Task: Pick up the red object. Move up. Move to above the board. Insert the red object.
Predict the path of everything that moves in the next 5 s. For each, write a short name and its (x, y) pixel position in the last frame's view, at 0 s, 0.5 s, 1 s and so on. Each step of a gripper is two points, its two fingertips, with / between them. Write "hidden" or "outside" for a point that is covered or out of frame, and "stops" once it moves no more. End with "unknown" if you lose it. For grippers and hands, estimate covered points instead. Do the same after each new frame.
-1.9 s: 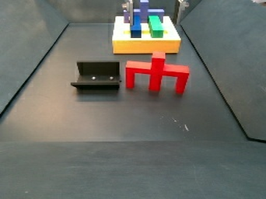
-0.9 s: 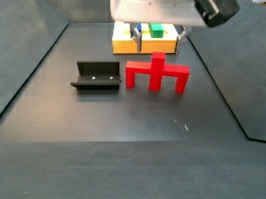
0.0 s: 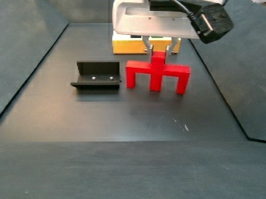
red three-legged block: (158, 72) (161, 68) (161, 71) (163, 60) (172, 9) (168, 1) hidden hidden (153, 1) (150, 6) (146, 8)
gripper: (150, 61)/(165, 62) (153, 56)/(168, 58) (153, 59)/(168, 60) (154, 50)/(169, 51) outside outside outside outside outside outside outside

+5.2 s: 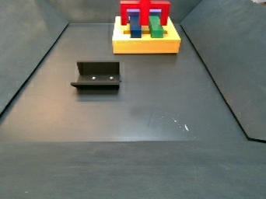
red three-legged block: (145, 9) (145, 10) (147, 10) (148, 11) (147, 14) (147, 16) (146, 17) (146, 18) (147, 18) (147, 20) (147, 22)
gripper: outside outside outside outside (142, 4)/(153, 4) (140, 5)/(152, 4) (139, 6)/(150, 6) (140, 8)/(151, 8) (140, 8)/(151, 8) (140, 9)/(151, 9) (141, 15)/(152, 15)

